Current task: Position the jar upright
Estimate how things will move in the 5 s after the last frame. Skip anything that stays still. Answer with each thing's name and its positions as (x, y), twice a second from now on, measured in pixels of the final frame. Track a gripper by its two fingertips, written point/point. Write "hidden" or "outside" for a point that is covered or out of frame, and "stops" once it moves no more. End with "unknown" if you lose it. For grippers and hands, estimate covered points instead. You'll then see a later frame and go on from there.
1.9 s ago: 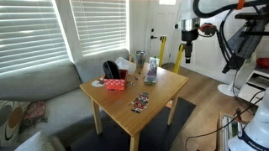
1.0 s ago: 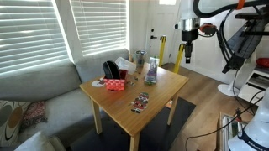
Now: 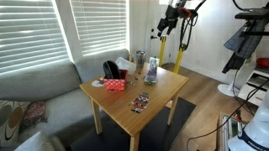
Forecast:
gripper: (168, 35)/(160, 36) (165, 33)/(157, 35) (165, 34)/(156, 36) (153, 36)/(143, 36) (147, 43)/(138, 45) (144, 46)/(134, 47) (135, 51)/(125, 49) (134, 56)/(123, 55) (133, 57)/(123, 56) (127, 57)/(117, 54) (131, 63)/(120, 61)

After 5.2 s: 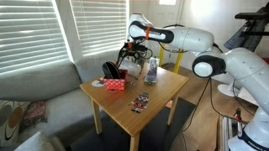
translucent plastic jar: (130, 67) (130, 68) (130, 69) (131, 66) (130, 58) (129, 59) (128, 59) (131, 59) (140, 58) (148, 58) (153, 61)
gripper: (135, 64)/(124, 62) (138, 65)/(132, 64) (134, 65)/(134, 65) (136, 61)/(135, 61) (134, 49)/(134, 49) (137, 47)/(136, 47) (136, 47)/(136, 47) (140, 47)/(139, 47) (150, 44)/(150, 44) (160, 46)/(159, 46) (163, 51)/(163, 51)

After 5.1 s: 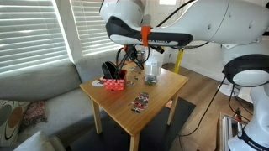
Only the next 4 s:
translucent plastic jar: (154, 61) (151, 64) (144, 67) (139, 71) (136, 73) hidden hidden hidden hidden
gripper: (163, 51)/(163, 51) (160, 51)/(160, 51) (147, 50)/(146, 49) (143, 52)/(142, 51) (140, 60)/(140, 59) (142, 70)/(142, 69) (142, 69)/(142, 69) (144, 63)/(144, 62) (147, 69)/(147, 68)

